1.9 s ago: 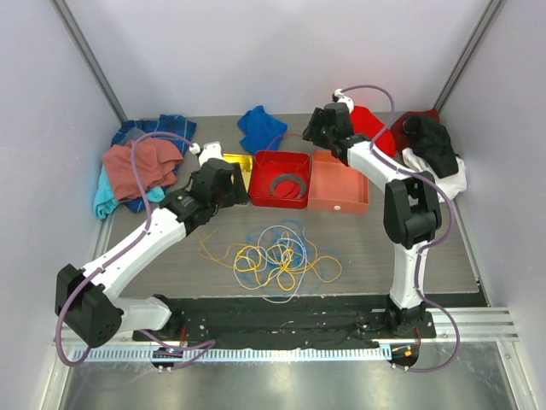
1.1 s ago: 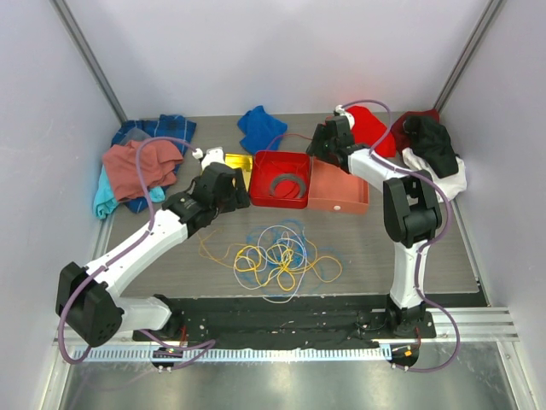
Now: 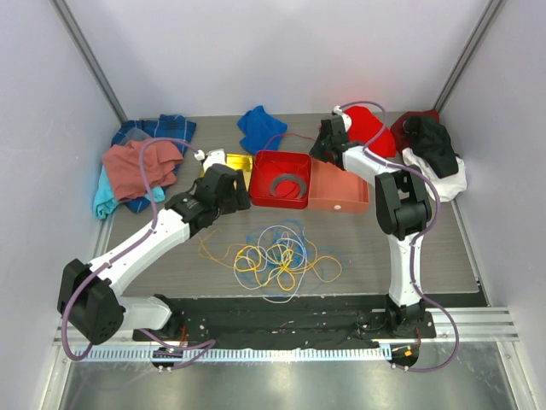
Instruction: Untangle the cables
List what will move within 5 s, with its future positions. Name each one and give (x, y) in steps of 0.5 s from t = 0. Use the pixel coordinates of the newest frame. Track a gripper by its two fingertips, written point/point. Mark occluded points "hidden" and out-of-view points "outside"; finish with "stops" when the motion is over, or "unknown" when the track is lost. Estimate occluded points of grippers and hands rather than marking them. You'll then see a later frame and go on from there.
robot's right gripper: (312, 153)/(314, 154) (310, 150)/(312, 151) (301, 157)/(302, 157) (287, 189)/(288, 189) (276, 182)/(276, 182) (281, 186)/(289, 188) (298, 169)/(308, 169) (304, 137)/(314, 138) (295, 147)/(305, 146) (297, 150)/(307, 148) (299, 150)/(301, 150)

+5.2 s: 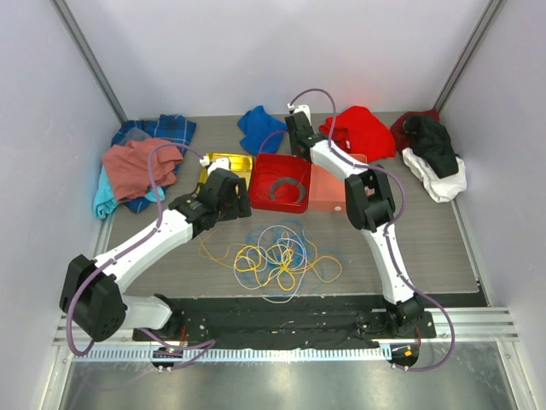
thin red cable: (281, 171) (278, 169) (275, 172) (276, 181) stops
robot's left gripper: (225, 210)/(248, 207) (224, 210)/(247, 207) (224, 209)/(247, 205) (224, 209)/(247, 205) (223, 209)/(247, 205) (222, 209)/(245, 206) (221, 209)/(245, 206) (221, 209)/(245, 206) (219, 206)/(243, 202) (226, 217)/(249, 215) (265, 238)/(286, 242)
robot's right gripper: (301, 149)/(301, 149) (297, 136)/(297, 136) (297, 164)/(297, 164) (293, 179)/(298, 179) (296, 174)/(306, 173) (297, 166)/(307, 165) (288, 168)/(288, 168) (288, 190)/(288, 190) (286, 140)/(314, 144) (292, 216)/(322, 211) (315, 230)/(344, 228)

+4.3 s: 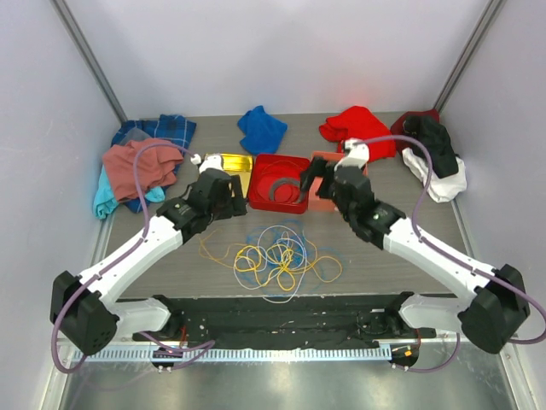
thick yellow cable: (271, 264) (271, 264) (271, 264) (272, 264) (273, 265) (273, 267) (273, 263) (262, 242) (238, 239) (225, 198) (234, 192)
thin orange cable: (224, 251) (224, 251) (224, 251) (222, 250) (219, 249) (218, 247) (218, 245) (226, 241) (225, 238) (225, 223) (236, 219)
white cable: (276, 261) (276, 261) (276, 261) (276, 261) (276, 261) (276, 262) (277, 262) (276, 256) (273, 256) (261, 238) (264, 231)
robot's left gripper: (220, 207)/(244, 204) (252, 234)/(274, 238) (271, 244)/(290, 247) (274, 255)/(287, 260) (278, 273)/(287, 277) (274, 277)/(288, 284) (278, 283)/(279, 283) (258, 212)/(259, 213) (203, 230)/(204, 230) (193, 153)/(193, 153) (209, 151)/(209, 151)
robot's right gripper: (301, 174)/(329, 178) (307, 233)/(337, 230) (318, 233)/(347, 231) (318, 239)/(347, 237) (317, 241)/(345, 239) (317, 242)/(345, 240) (317, 243)/(345, 241) (316, 243)/(345, 241) (313, 243)/(341, 241) (310, 239)/(338, 235) (301, 235)/(329, 230)

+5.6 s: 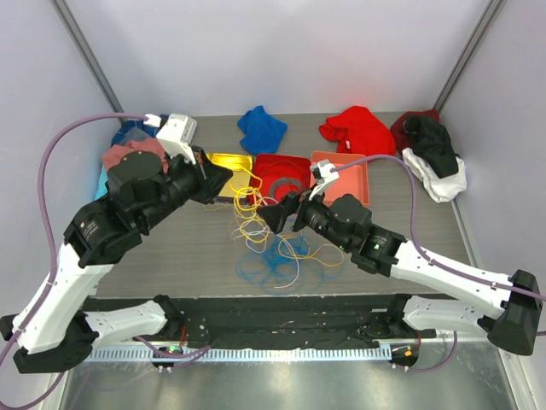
thick yellow cable: (247, 200) (245, 195) (242, 194) (239, 194) (226, 180) (213, 167) (221, 160) (221, 154) (227, 142) (240, 149) (258, 169)
thin orange cable: (240, 220) (245, 221) (252, 225) (256, 226) (254, 227) (252, 229) (252, 229) (253, 226) (261, 203) (279, 175) (283, 183)
white cable: (271, 239) (278, 238) (288, 236) (292, 236) (286, 241) (280, 247) (282, 249) (282, 249) (283, 247) stops
robot's left gripper: (231, 171)/(232, 171) (233, 173)/(234, 173) (204, 161)/(205, 161) (178, 157)/(179, 157) (162, 130)/(163, 130) (169, 107)/(170, 107) (186, 105)/(187, 105) (182, 103)/(182, 103) (185, 118)/(186, 118) (193, 142)/(193, 142) (213, 179)/(229, 181)
robot's right gripper: (259, 209)/(282, 198) (262, 203)/(267, 201) (302, 206)/(302, 206) (333, 223)/(334, 223) (324, 241)/(343, 240) (298, 240)/(317, 236) (247, 204)/(269, 194) (232, 204)/(252, 193) (245, 165)/(245, 165) (288, 94)/(288, 94) (286, 131)/(286, 131)

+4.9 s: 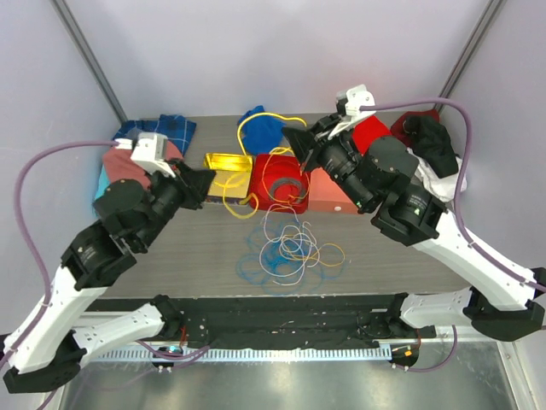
thick yellow cable: (255, 165) (274, 181) (283, 159) (283, 167) (283, 167) (284, 169) (293, 160) (316, 144) (324, 137) (342, 125) (345, 152)
thin orange cable: (283, 181) (283, 190) (283, 190) (283, 190) (283, 190) (282, 196) (270, 218) (259, 237) (254, 248) stops
robot's left gripper: (213, 169)/(218, 170) (201, 198)/(230, 200) (228, 207)/(250, 212) (264, 196)/(283, 203) (274, 186)/(290, 192) (286, 188)/(287, 189) (267, 231)/(268, 231) (259, 254)/(259, 254) (250, 267)/(250, 267) stops
robot's right gripper: (286, 127)/(286, 127) (289, 131)/(289, 131) (300, 114)/(300, 113) (299, 115)/(299, 115) (299, 119)/(299, 119) (302, 120)/(302, 120) (323, 98)/(323, 98) (343, 70)/(343, 70) (357, 67)/(357, 67) (365, 74)/(365, 74) (359, 103)/(359, 103)

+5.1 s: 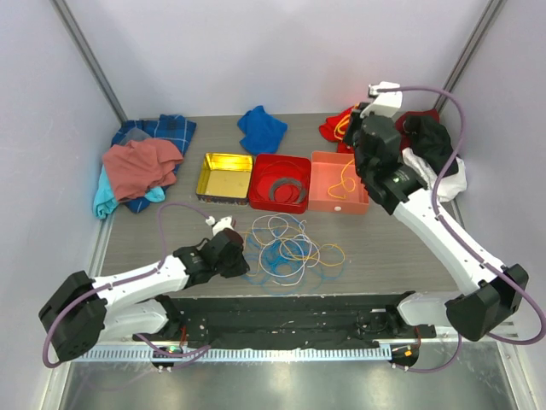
thick yellow cable: (345, 159) (337, 183) (334, 186) stops
thin orange cable: (254, 248) (254, 248) (253, 247) (250, 239) (243, 195) (253, 153) (296, 151) (340, 155) (352, 153) (350, 171) (346, 179)
robot's left gripper: (247, 267)/(247, 267) (248, 268)/(248, 268) (246, 266)/(246, 266) (242, 259)/(243, 259) (242, 186)/(242, 186) (240, 146)/(241, 146) (287, 138)/(287, 139) (340, 156)/(340, 156) (354, 154)/(354, 154) (342, 176)/(353, 175) (291, 163)/(317, 162)
robot's right gripper: (354, 117)/(354, 117) (346, 157)/(346, 157) (325, 173)/(341, 176) (337, 152)/(358, 158) (291, 208)/(309, 204) (279, 211)/(296, 205) (343, 194)/(362, 198) (376, 196)/(391, 203) (383, 198)/(398, 204) (385, 198)/(400, 204) (376, 199)/(391, 205)

